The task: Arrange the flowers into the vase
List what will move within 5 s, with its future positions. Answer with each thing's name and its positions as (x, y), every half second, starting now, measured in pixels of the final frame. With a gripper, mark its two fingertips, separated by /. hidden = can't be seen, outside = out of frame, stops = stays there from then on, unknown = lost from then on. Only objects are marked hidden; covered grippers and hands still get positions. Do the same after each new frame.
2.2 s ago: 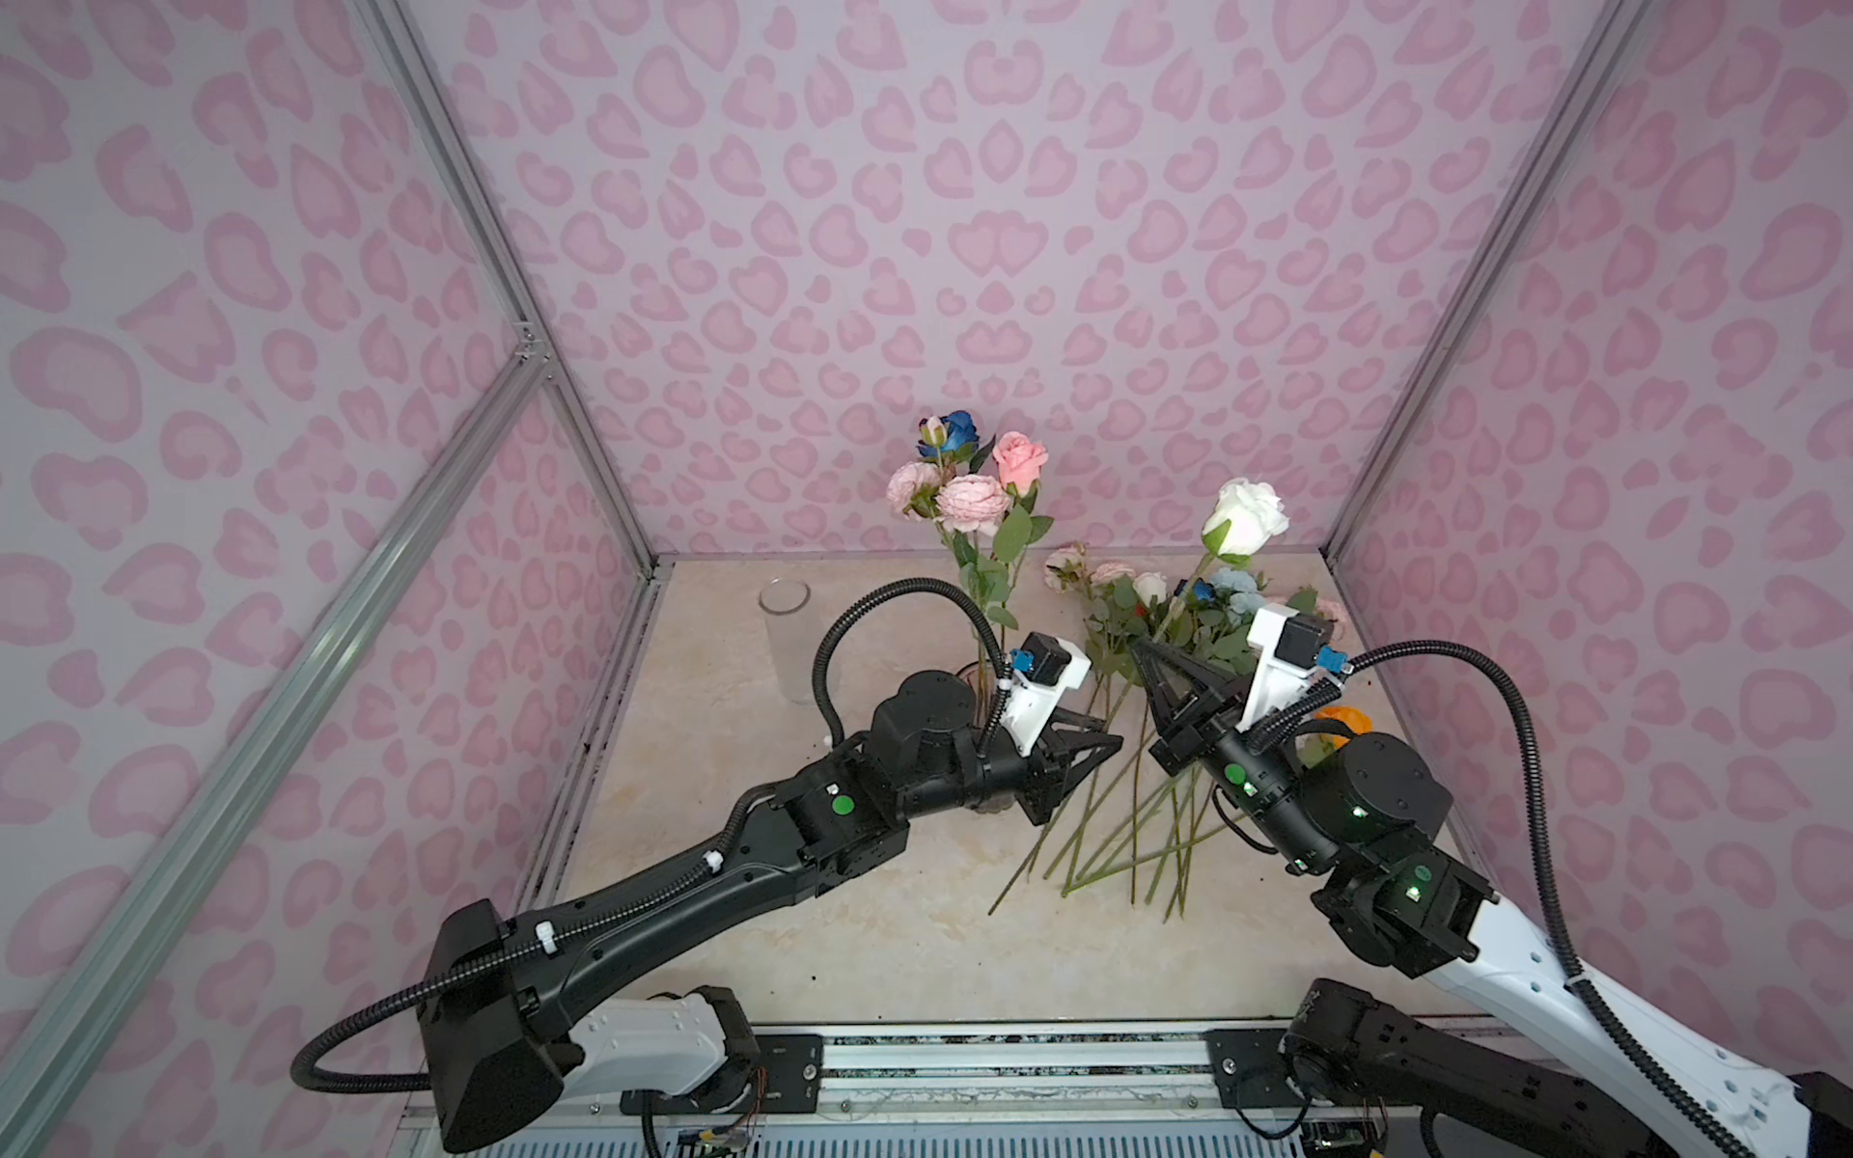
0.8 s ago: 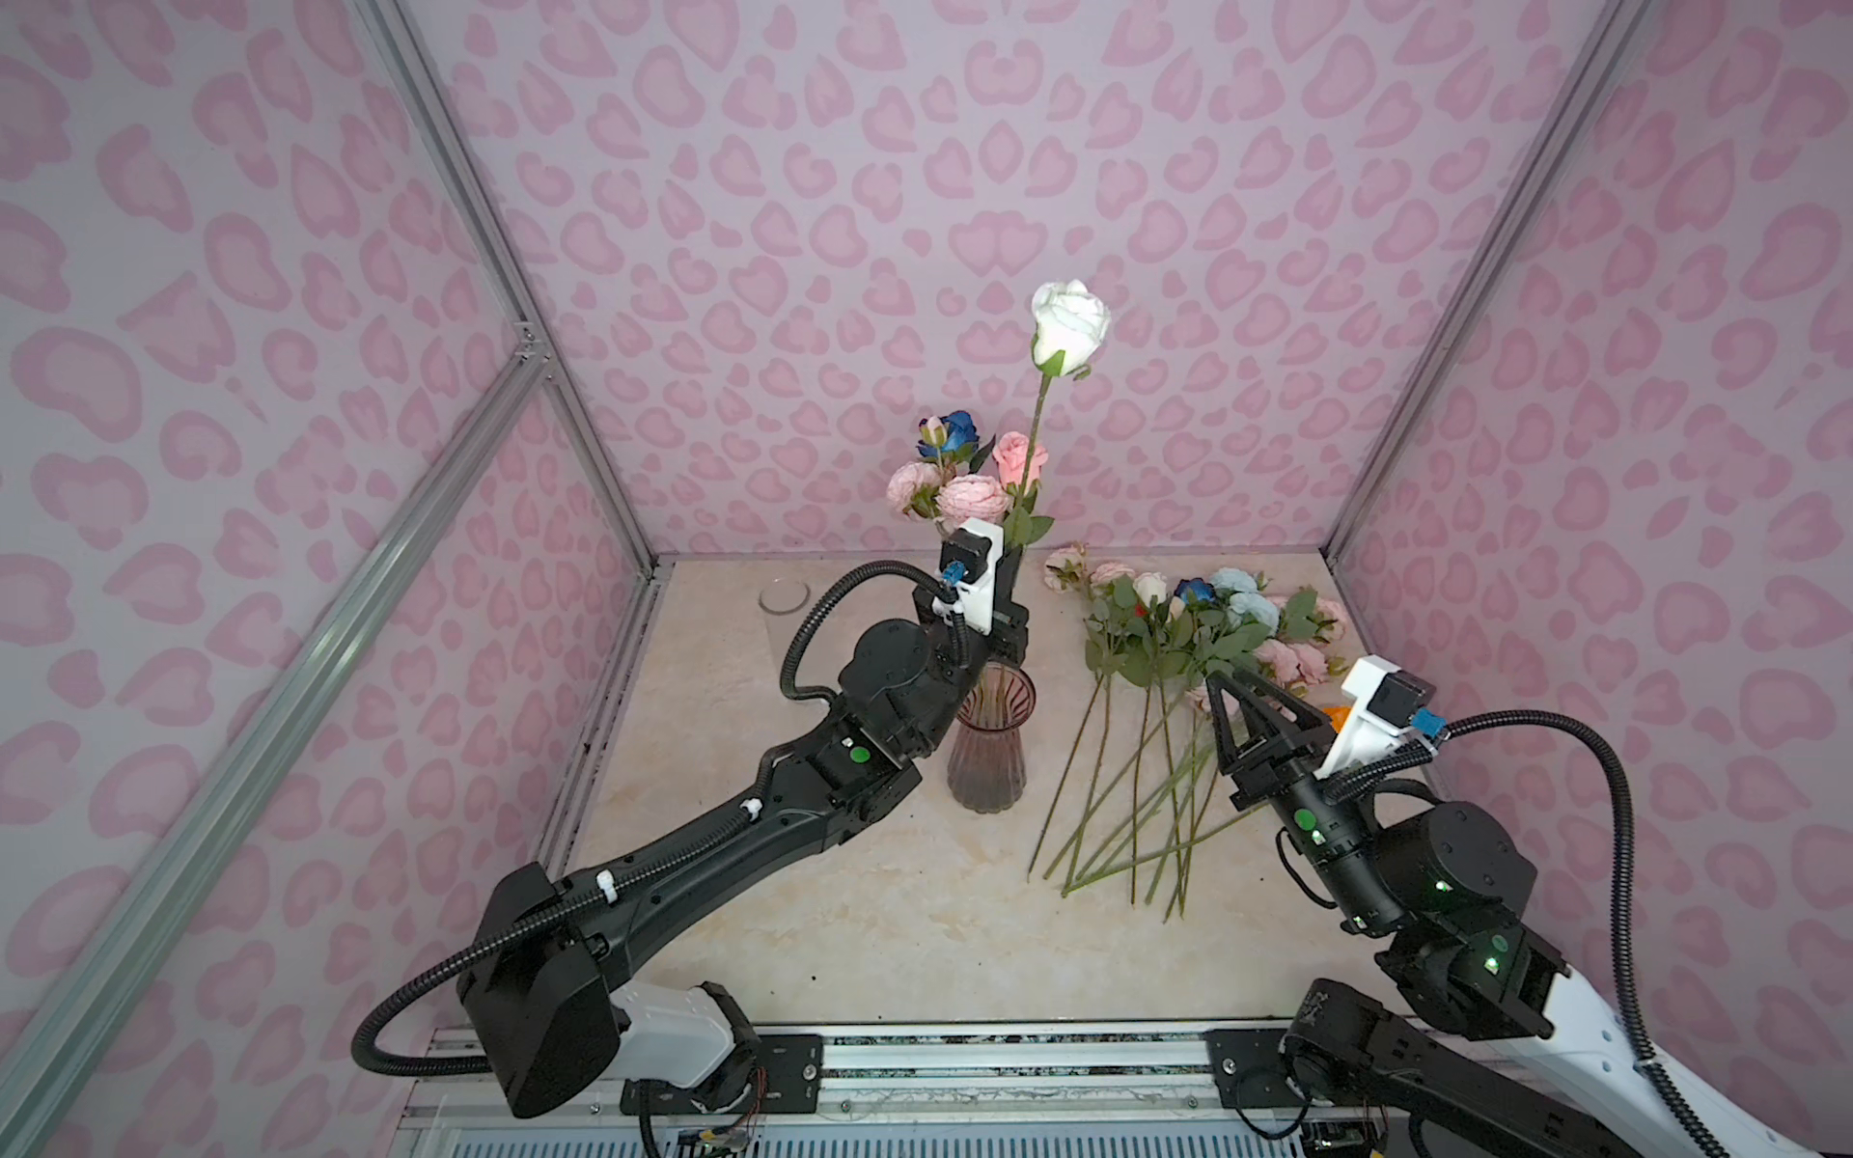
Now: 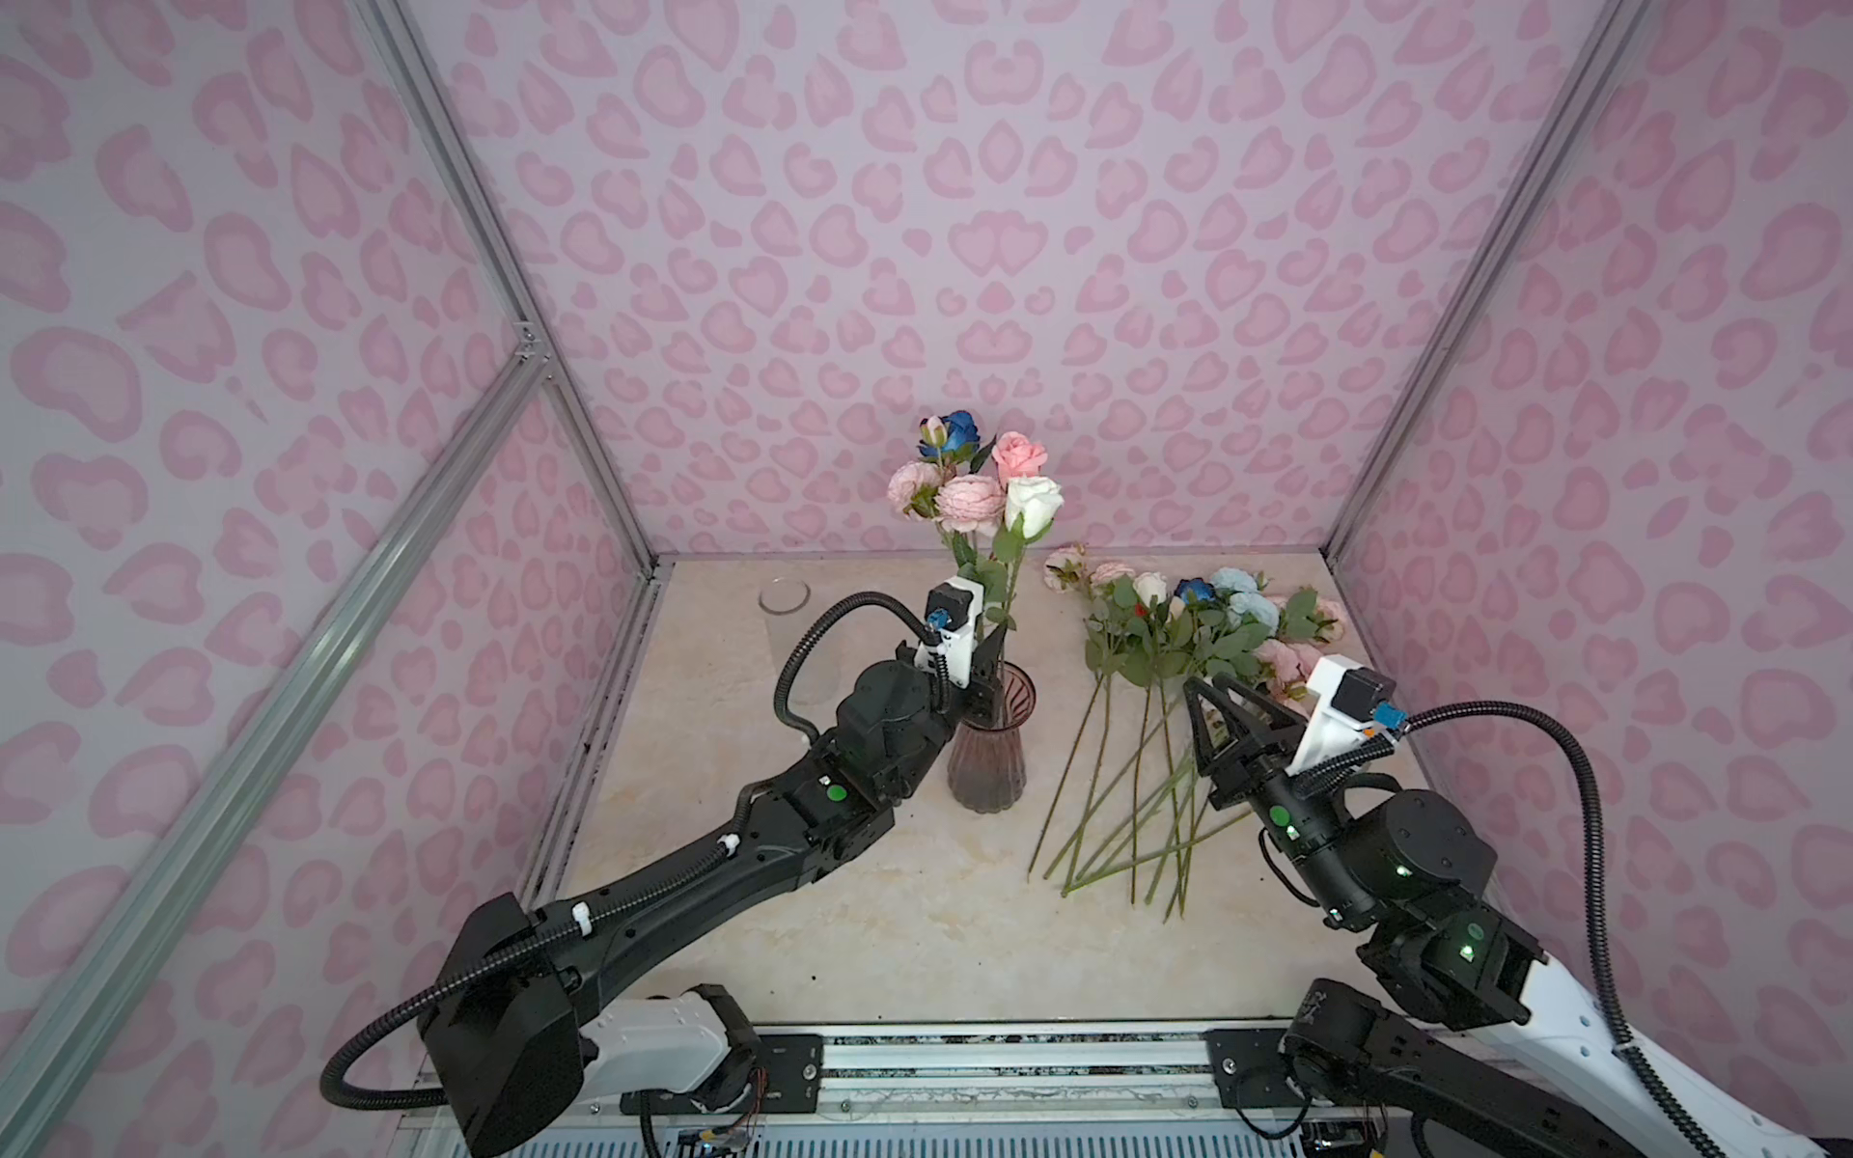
peach-pink peony spray: (1115, 698) (1115, 698) (1115, 698) (1115, 698) (1115, 698) (1116, 695) (1123, 666) (1176, 621) (1229, 576) (1128, 582) (1068, 584)
robot's left gripper: (983, 615)/(1008, 625) (935, 639)/(971, 654) (840, 741)/(897, 750) (813, 795)/(879, 789) (831, 814)/(891, 804) (832, 813)/(893, 803) (832, 808)/(894, 797) (846, 795)/(909, 789) (909, 746)/(967, 770) (1025, 665)/(1069, 711) (1082, 661)/(1109, 692)
robot's right gripper: (1186, 680)/(1211, 677) (1185, 674)/(1211, 671) (1171, 675)/(1202, 678) (1116, 698)/(1139, 701) (1091, 724)/(1115, 727) (1102, 726)/(1108, 728) (1113, 685)/(1115, 685) (1143, 661)/(1145, 662) (1203, 683)/(1205, 683) (1116, 731)/(1118, 730) (1087, 736)/(1088, 735)

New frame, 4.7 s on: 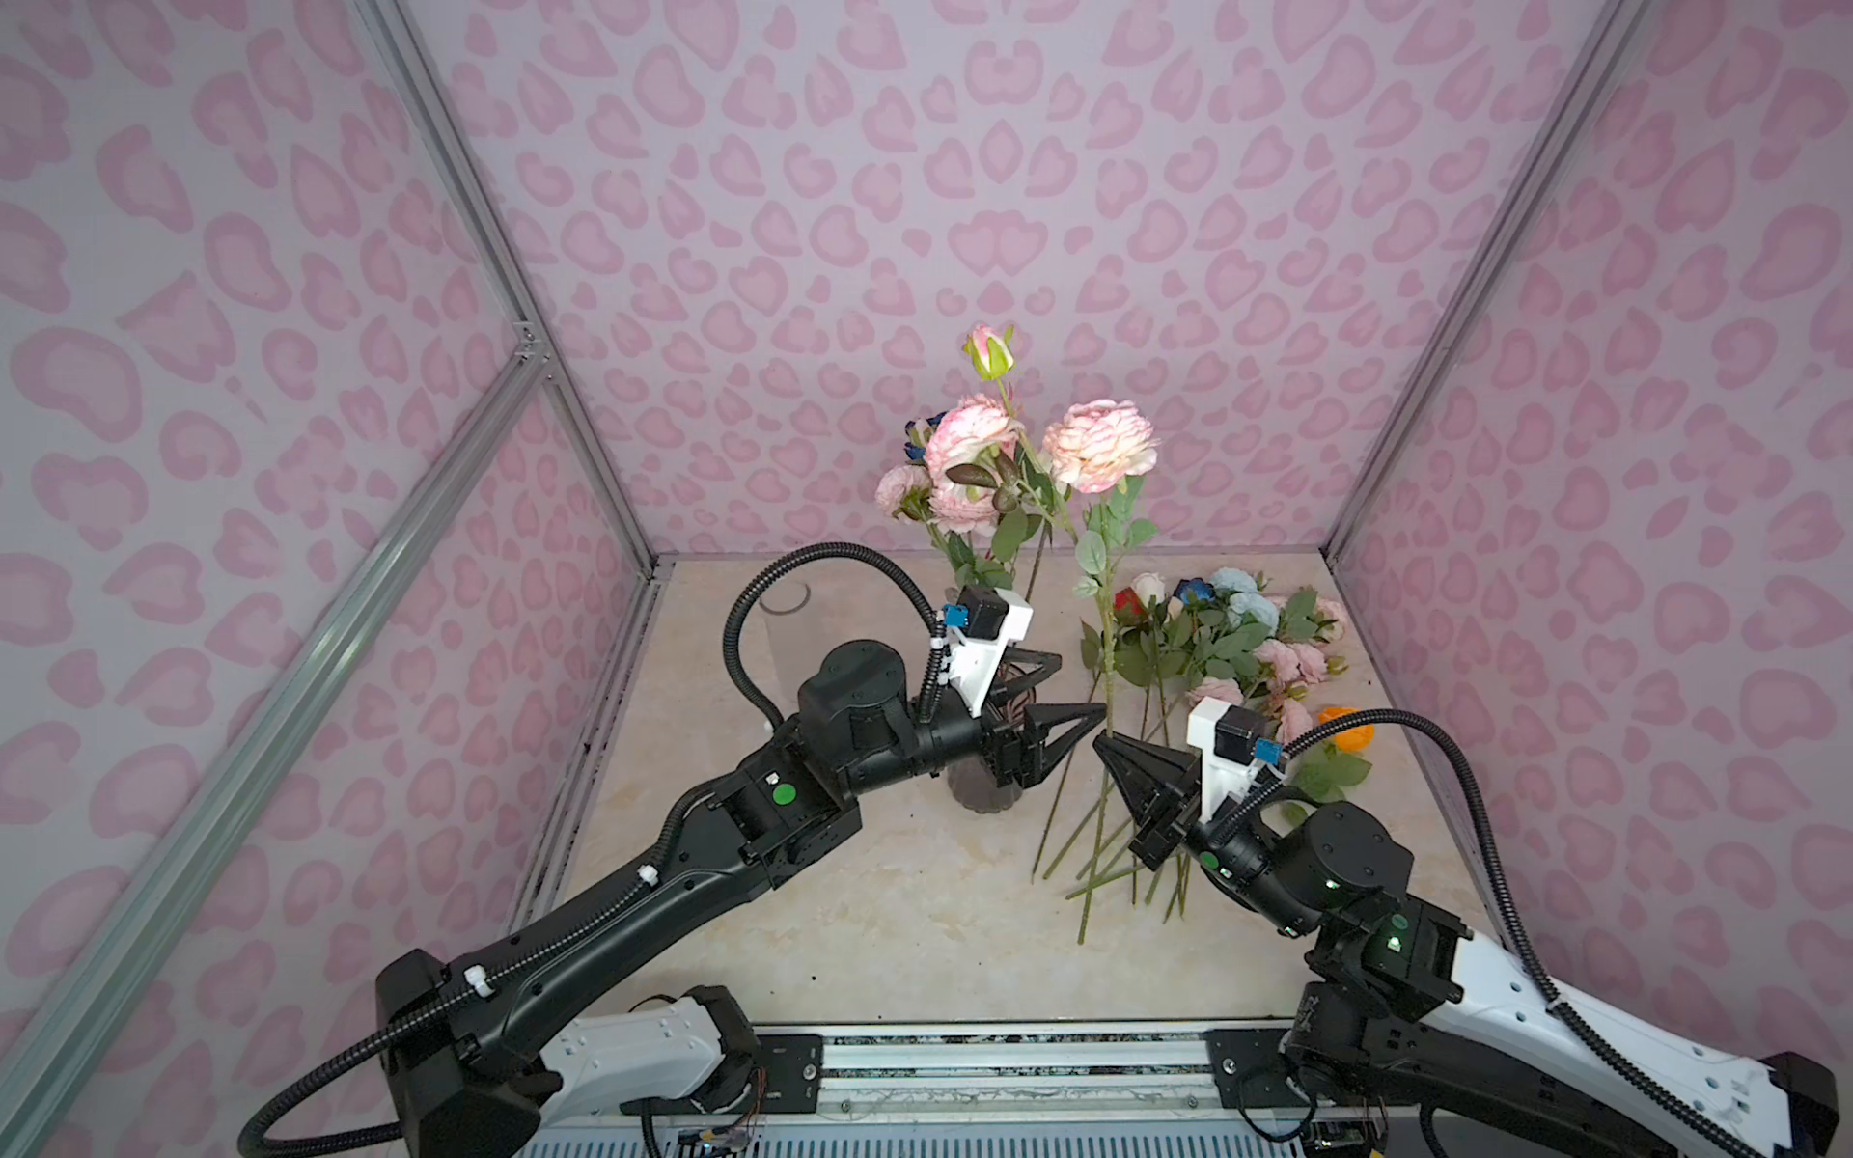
peach-pink peony spray: (1077, 588) (1063, 582) (1042, 567) (1022, 553) (1001, 538) (990, 538) (996, 567) (976, 593) (961, 565) (979, 550) (976, 550)
robot's left gripper: (1061, 662)/(1102, 710) (1096, 673)/(1110, 691) (1092, 669)/(1094, 672) (1019, 531)/(1023, 535) (1018, 509)/(1022, 512) (1018, 596)/(1021, 598) (1019, 628)/(1022, 630) (1010, 647)/(1020, 653) (996, 655)/(1014, 665) (968, 666)/(989, 677) (904, 650)/(957, 671)
robot's right gripper: (1098, 738)/(1099, 736) (1084, 734)/(1085, 732) (1070, 737)/(1091, 716) (1122, 735)/(1147, 718) (1142, 728)/(1169, 713) (1136, 732)/(1163, 718) (1141, 732)/(1168, 719) (1148, 732)/(1176, 719) (1148, 732)/(1176, 720) (1134, 733)/(1162, 720) (1196, 667)/(1235, 667)

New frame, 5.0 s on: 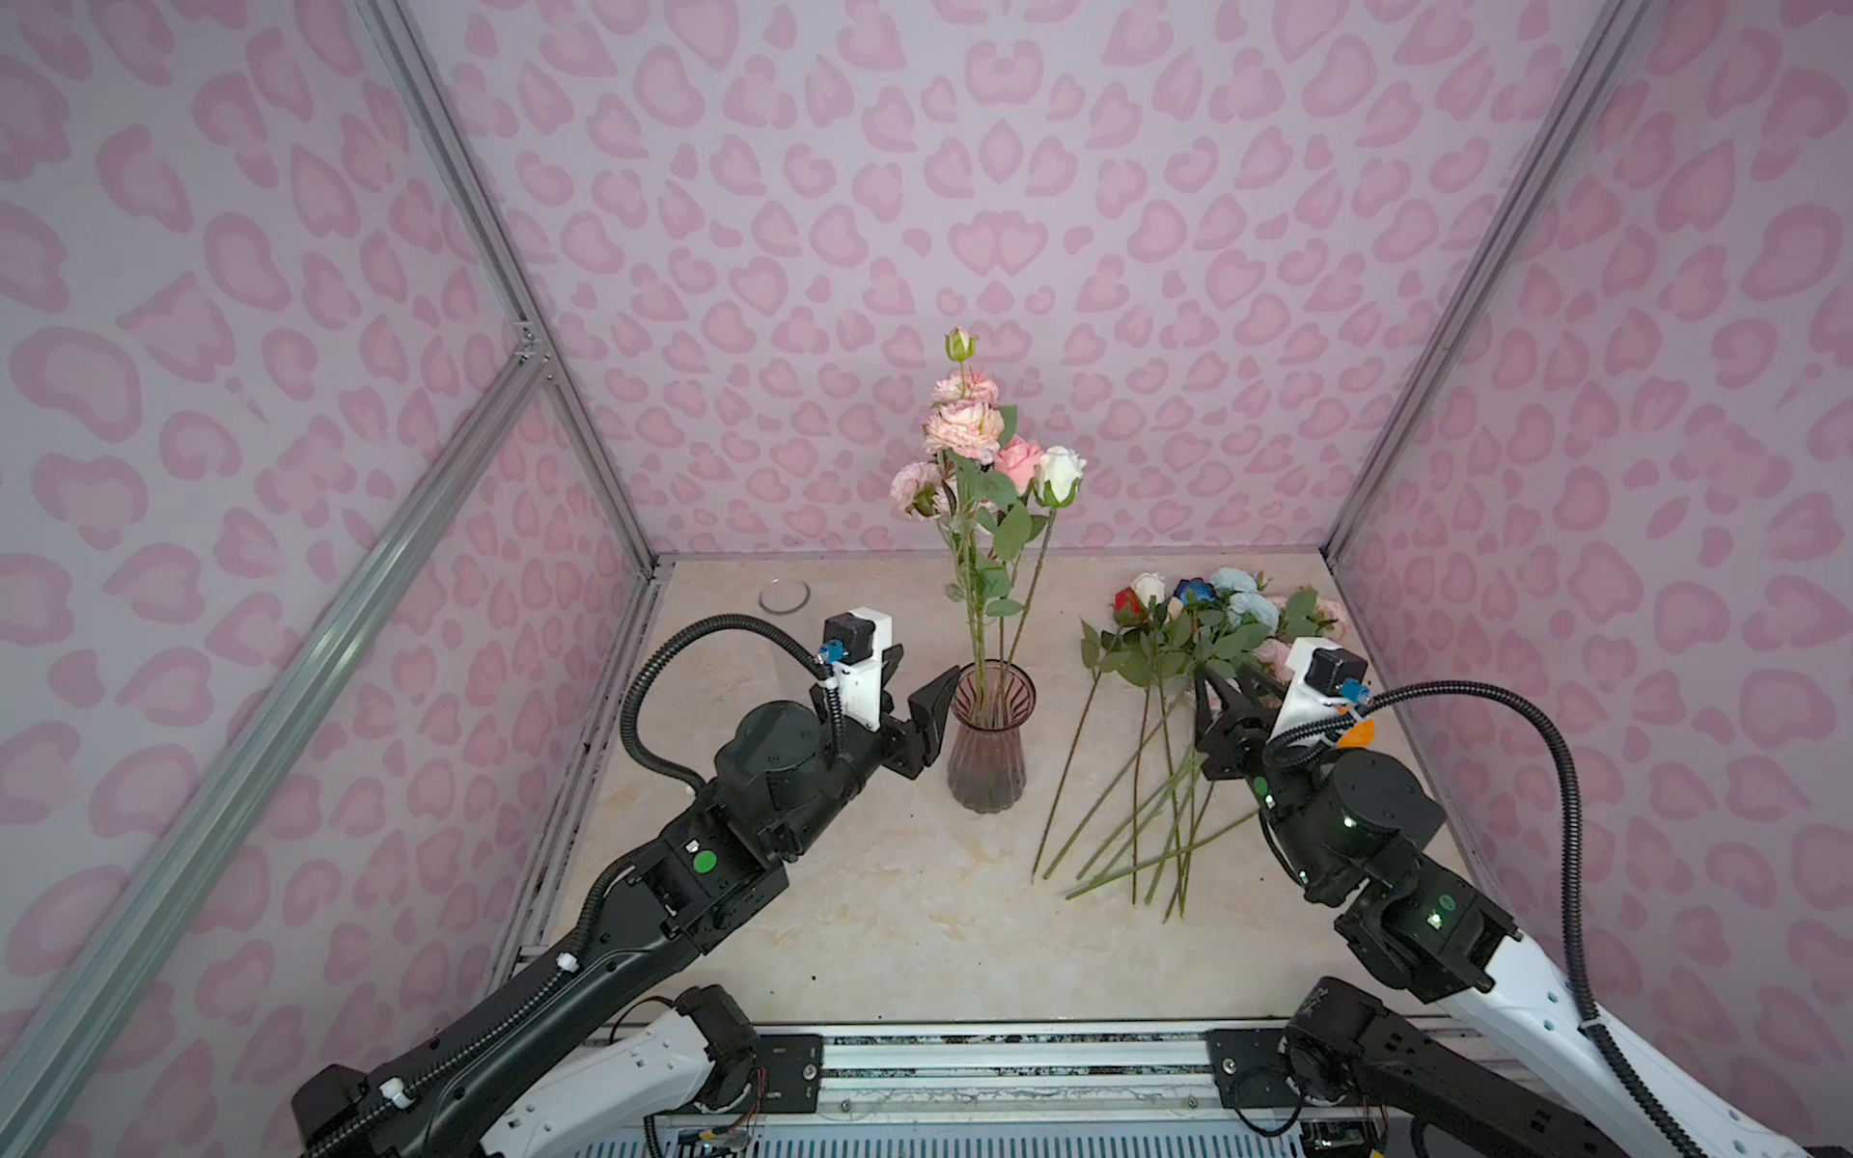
red rose: (1092, 721) (1092, 721) (1092, 721) (1092, 721) (1077, 725) (1063, 729) stops
bunch of blue, white and pink flowers: (1199, 712) (1199, 712) (1199, 712) (1199, 712) (1182, 709) (1166, 706) (1152, 703) stops
robot's left gripper: (904, 650)/(957, 671) (847, 607)/(926, 615) (895, 635)/(964, 644) (907, 640)/(972, 648) stops
robot's right gripper: (1196, 667)/(1235, 667) (1205, 680)/(1225, 686) (1224, 730)/(1241, 738) (1198, 755)/(1204, 759) (1192, 749)/(1198, 753) (1191, 746)/(1193, 747) (1200, 718)/(1202, 719) (1180, 724)/(1198, 733) (1158, 765)/(1170, 770) stops

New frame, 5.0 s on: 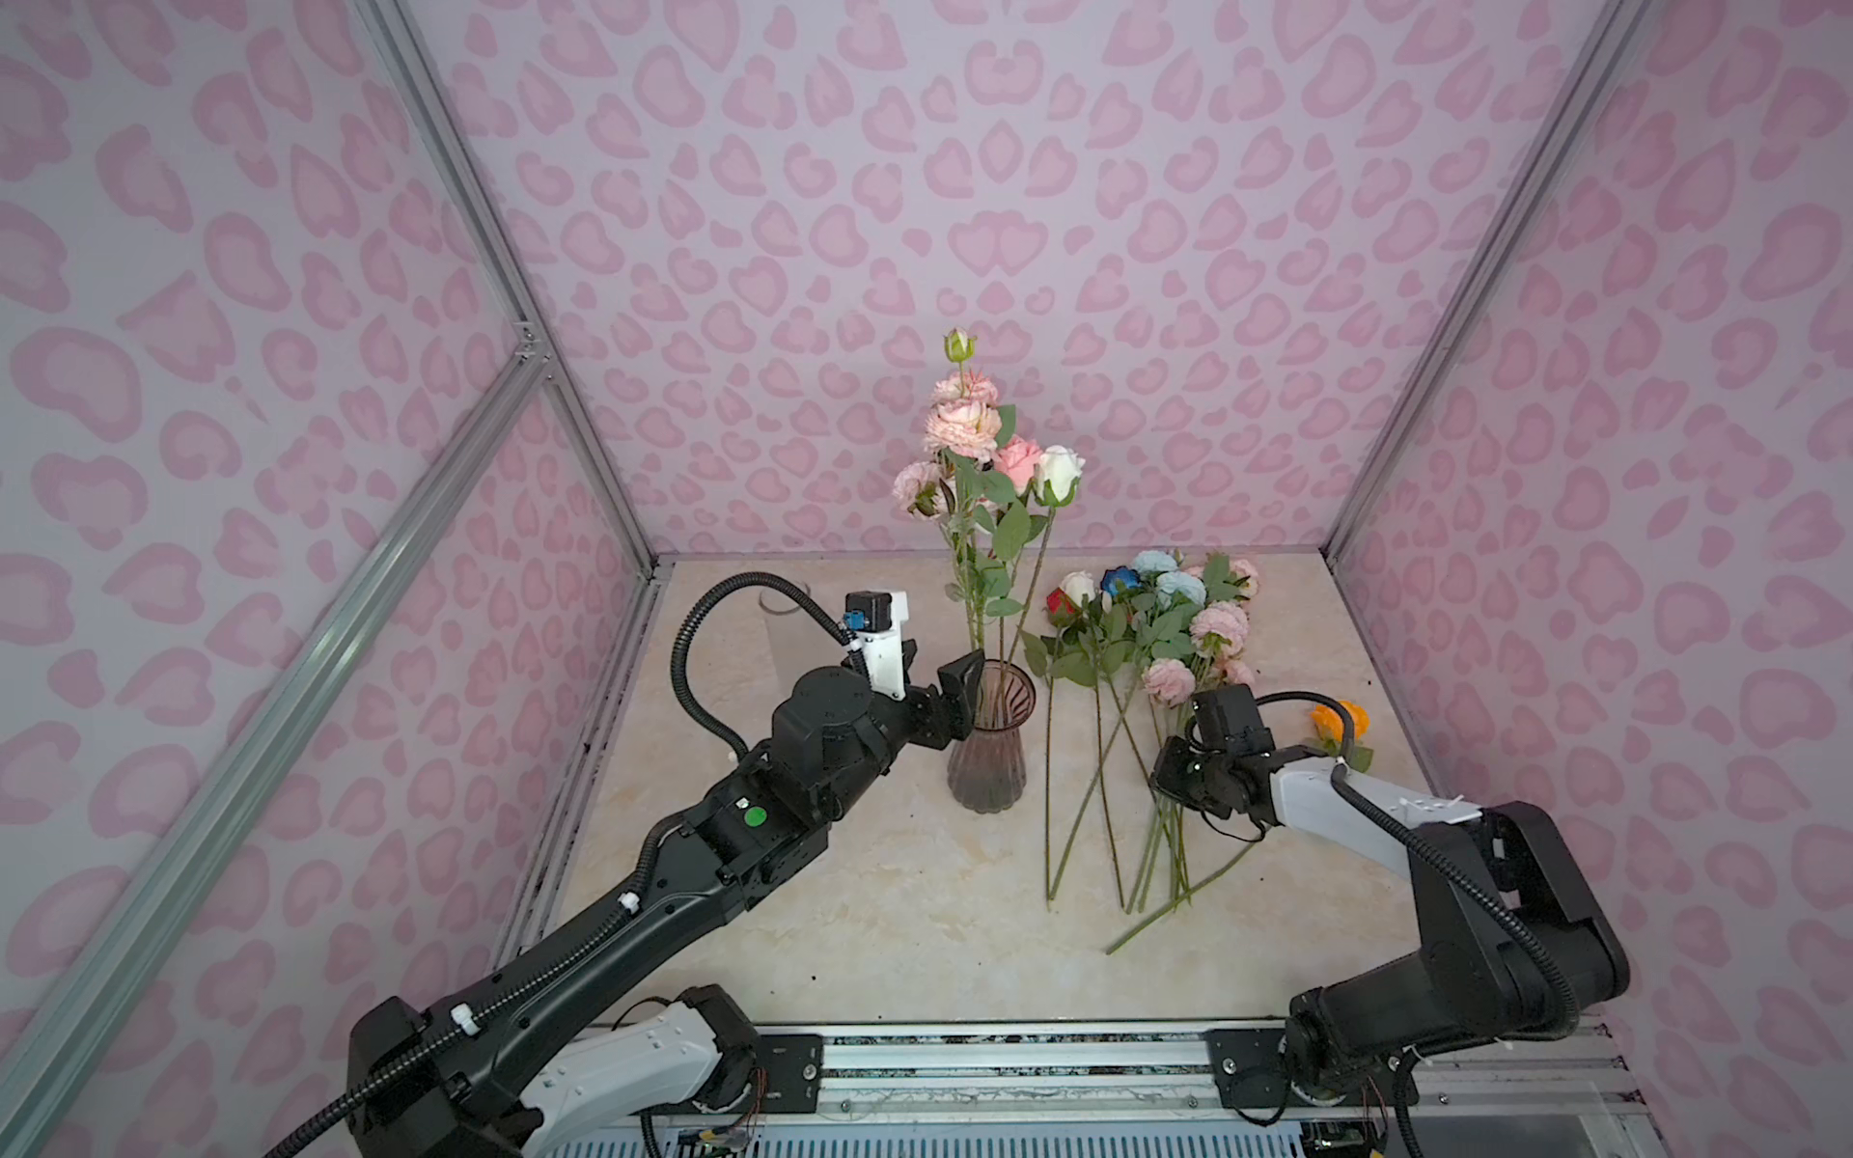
light pink peony spray: (1187, 738) (1207, 686) (1174, 632) (1141, 579) (1115, 567) (1099, 538) (1083, 510) (1020, 403) (1040, 412) (1048, 478) (1033, 530)
robot's left gripper: (918, 644)/(982, 655) (918, 644)/(982, 655) (965, 659)/(1019, 685) (1041, 675)/(1077, 722) (1089, 658)/(1109, 685) (1105, 677)/(1108, 681) (1062, 645)/(1066, 648) (997, 566)/(1002, 570) (1028, 548)/(1032, 551) (1033, 583)/(1037, 586) (1018, 636)/(1022, 638)
robot's right gripper: (1160, 778)/(1162, 779) (1184, 720)/(1186, 721) (1193, 664)/(1194, 664) (1111, 705)/(1112, 704) (1078, 722)/(1078, 721) (1079, 719)/(1080, 718) (1097, 728)/(1118, 707) (1162, 715)/(1192, 701) (1190, 710)/(1222, 700) stops

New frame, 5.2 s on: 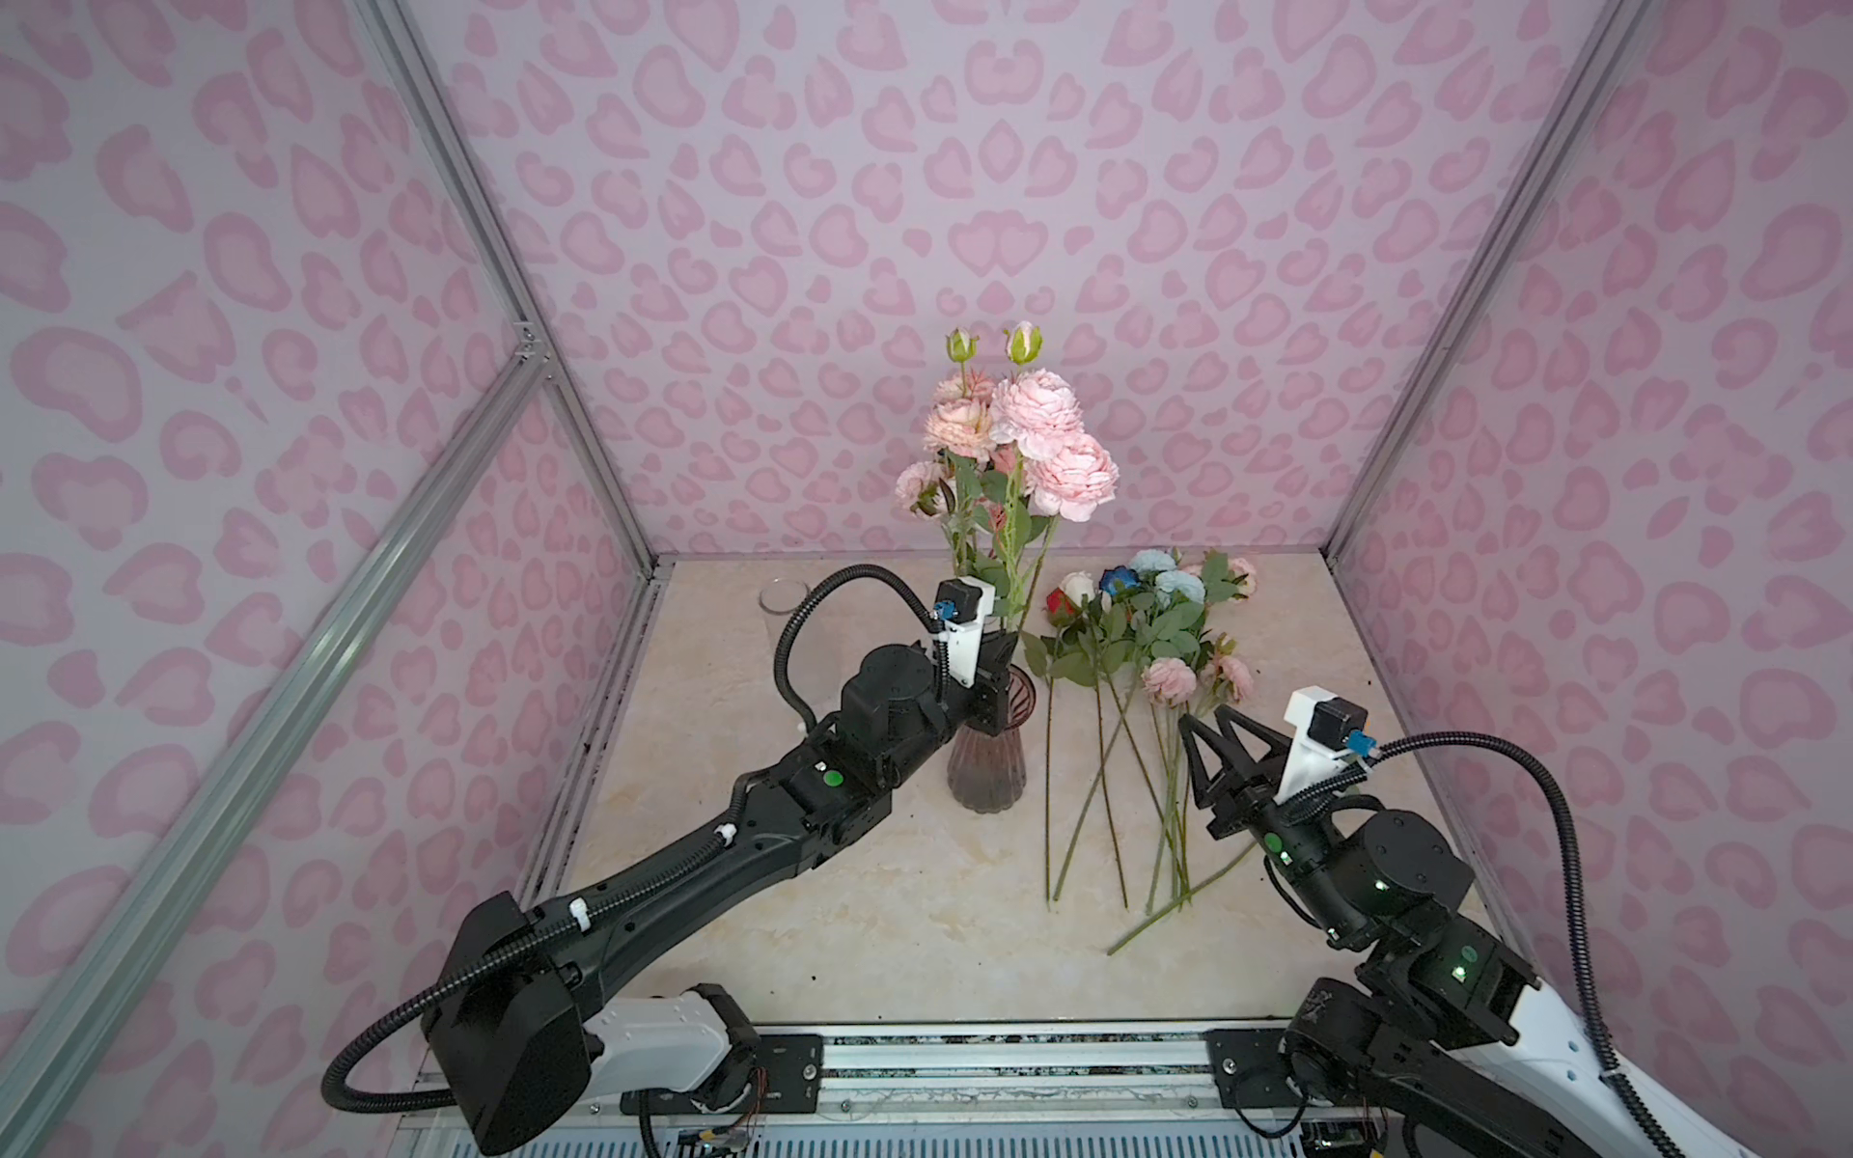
light pink peony spray: (1028, 547) (1032, 571) (1042, 588) stops
orange rose: (1257, 822) (1257, 822) (1257, 822) (1257, 822) (1257, 822) (1257, 822) (1247, 784) (1237, 742) (1207, 699) (1175, 658) (1153, 628)
robot's left gripper: (1013, 635)/(1018, 637) (995, 633)/(1018, 643) (959, 639)/(983, 651) (860, 722)/(893, 734) (838, 800)/(868, 797) (860, 817)/(888, 811) (865, 819)/(892, 814) (871, 799)/(898, 796) (864, 782)/(892, 781) (861, 734)/(909, 753) (1020, 710)/(1053, 750)
robot's right gripper: (1182, 717)/(1214, 709) (1180, 716)/(1211, 708) (1173, 708)/(1205, 701) (1182, 690)/(1215, 693) (1212, 716)/(1228, 723) (1281, 794)/(1307, 816) (1285, 809)/(1300, 822) (1279, 766)/(1281, 767) (1226, 663)/(1227, 664) (1151, 600)/(1153, 600) (1136, 616)/(1137, 615)

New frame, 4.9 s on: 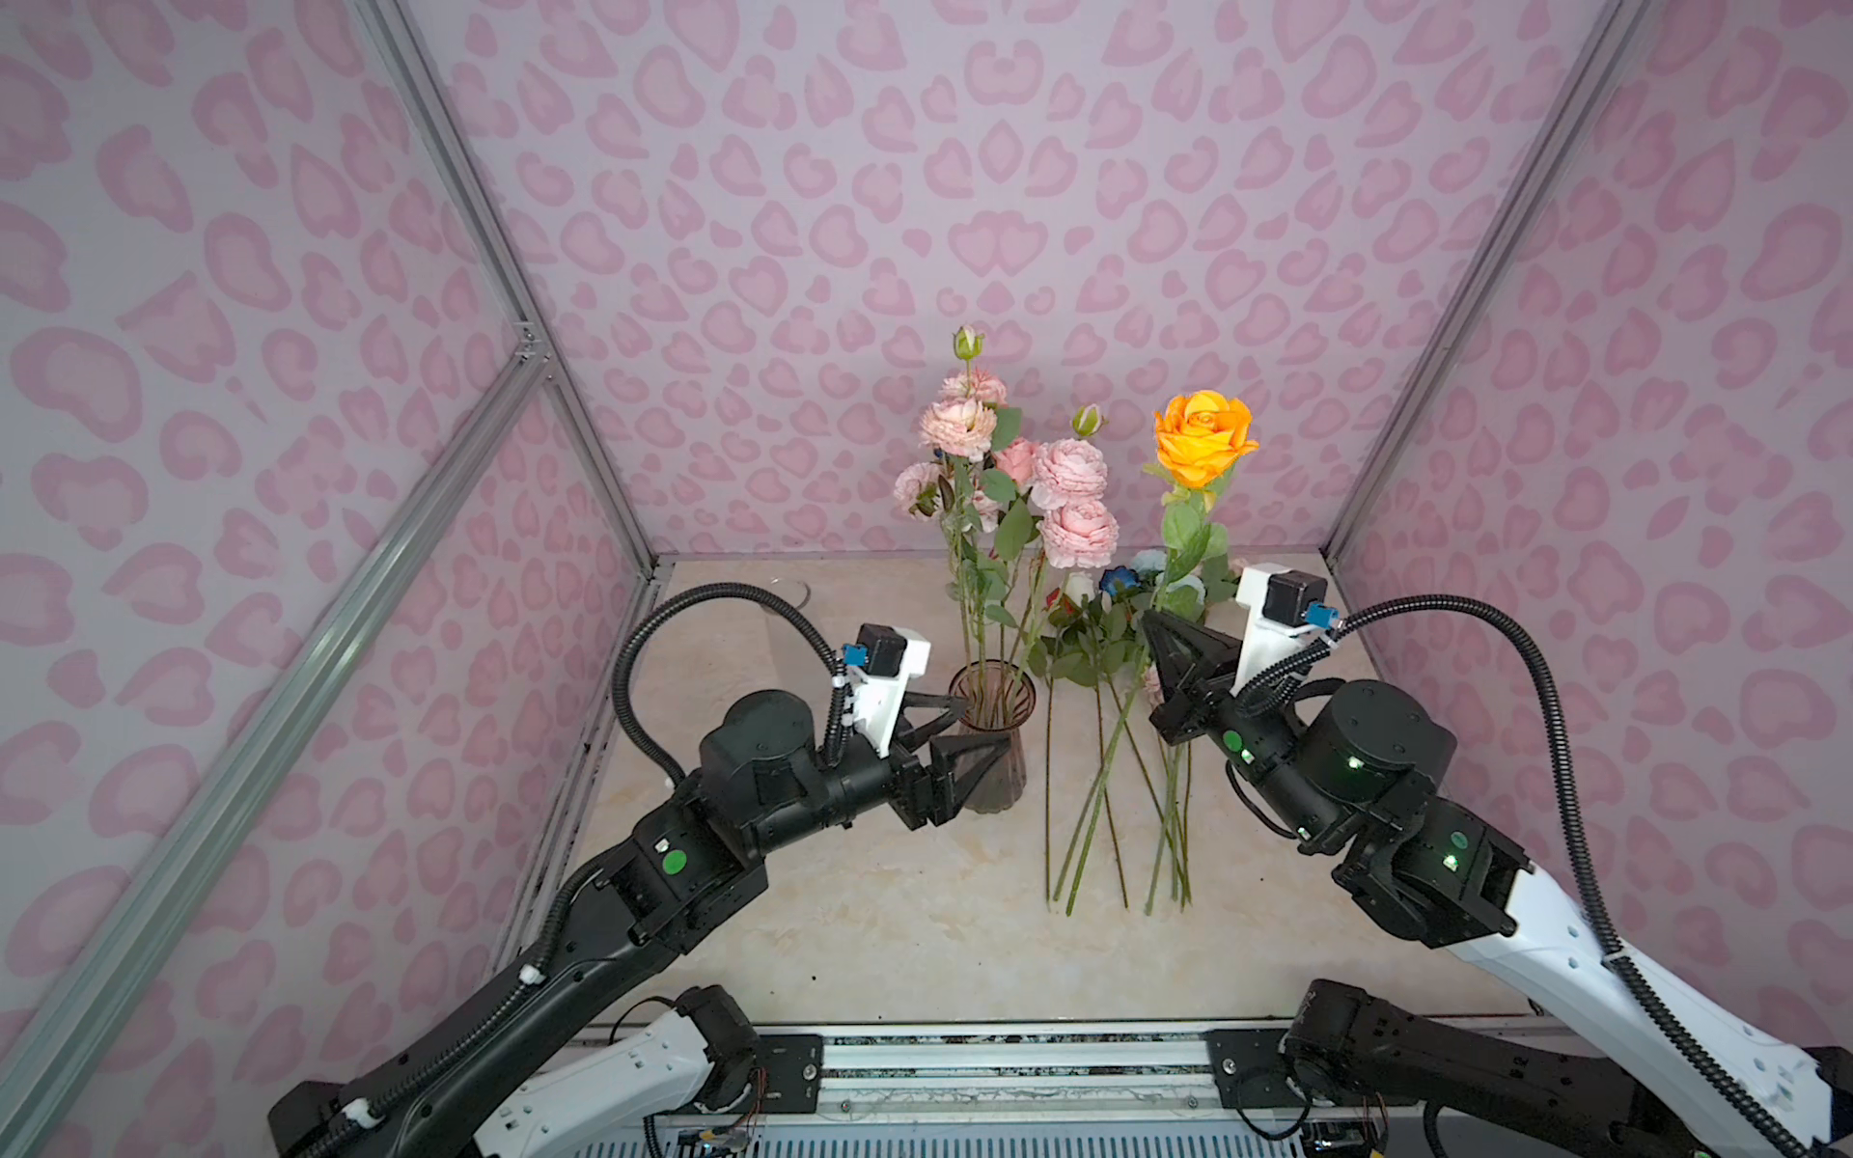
orange rose: (1158, 628) (1138, 628) (1126, 631) (1054, 512) (1042, 456) (1040, 521) (1042, 564) (1034, 604) (1033, 619) stops
robot's left gripper: (968, 706)/(1008, 742) (1072, 717)/(1102, 752) (1096, 709)/(1098, 711) (1021, 581)/(1026, 584) (995, 524)/(999, 526) (1006, 584)/(1010, 586) (1009, 618)/(1013, 620) (1003, 639)/(1013, 644) (983, 633)/(1003, 643) (883, 638)/(927, 655) (757, 645)/(829, 628)
robot's right gripper: (1146, 615)/(1148, 614) (1118, 621)/(1119, 620) (1094, 638)/(1110, 629) (1147, 673)/(1171, 660) (1195, 688)/(1221, 679) (1203, 697)/(1231, 688) (1198, 700)/(1227, 692) (1202, 699)/(1232, 691) (1199, 697)/(1229, 691) (1207, 671)/(1243, 670) (1168, 694)/(1192, 698)

